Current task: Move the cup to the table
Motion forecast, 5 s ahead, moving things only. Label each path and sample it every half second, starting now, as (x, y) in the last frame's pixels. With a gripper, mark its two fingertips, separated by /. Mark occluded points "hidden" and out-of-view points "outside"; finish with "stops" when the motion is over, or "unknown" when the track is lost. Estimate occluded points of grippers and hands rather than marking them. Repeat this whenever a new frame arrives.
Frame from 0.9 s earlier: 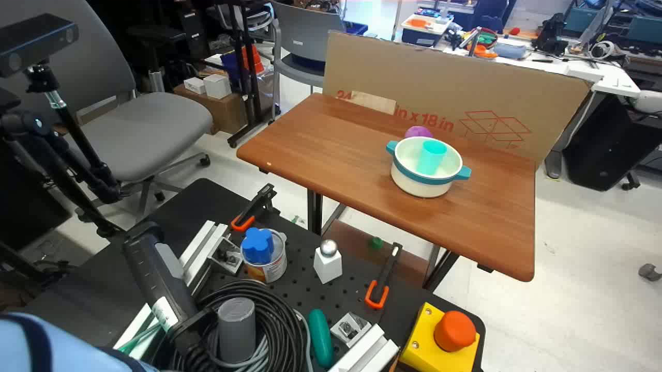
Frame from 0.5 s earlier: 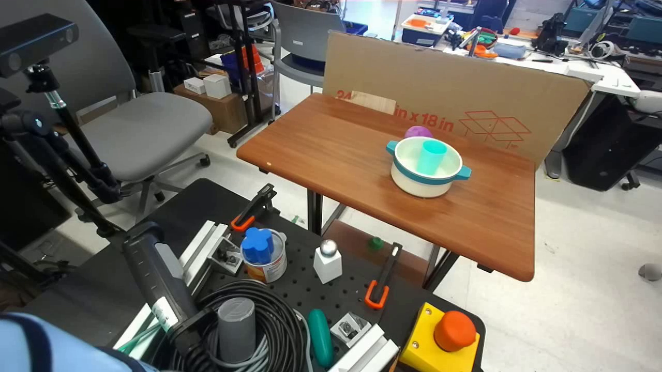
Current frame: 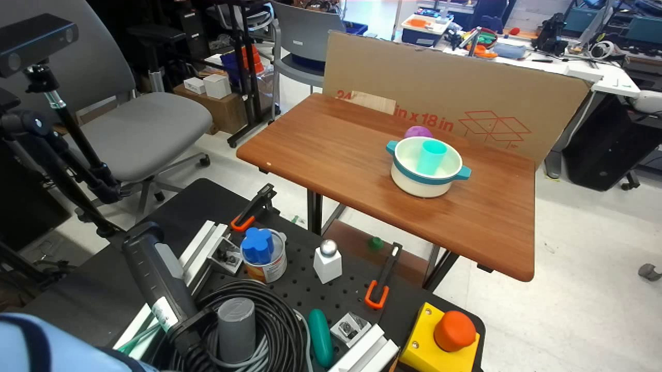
teal plastic cup: (430, 162) (430, 162) (430, 162) (430, 162) (430, 162) (430, 162) (430, 162) (430, 162) (428, 160) (425, 151) (428, 103)
gripper: outside outside outside (515, 82)/(454, 71) (495, 119)/(442, 108) (492, 143)/(440, 136) (480, 155)/(428, 151) (455, 152)/(408, 149) (444, 158)/(415, 157) (437, 151)/(417, 151) (442, 103)/(418, 103)

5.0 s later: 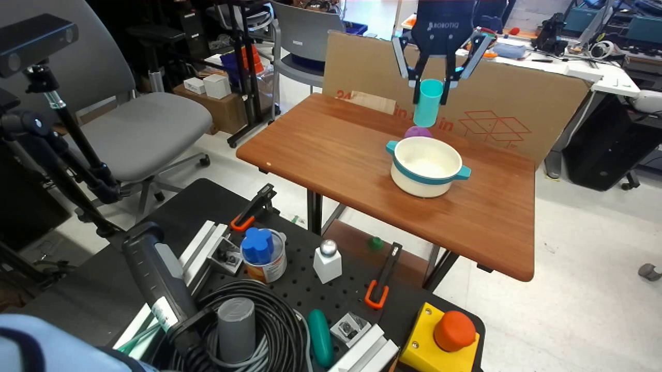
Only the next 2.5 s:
teal plastic cup: (428, 103) (375, 96) (366, 117) (363, 137) (358, 138) (356, 137)
gripper: (442, 103)/(418, 103) (389, 94)/(365, 92) (365, 118)/(344, 117) (372, 139)/(353, 139) (367, 138)/(349, 138) (371, 143)/(336, 144)

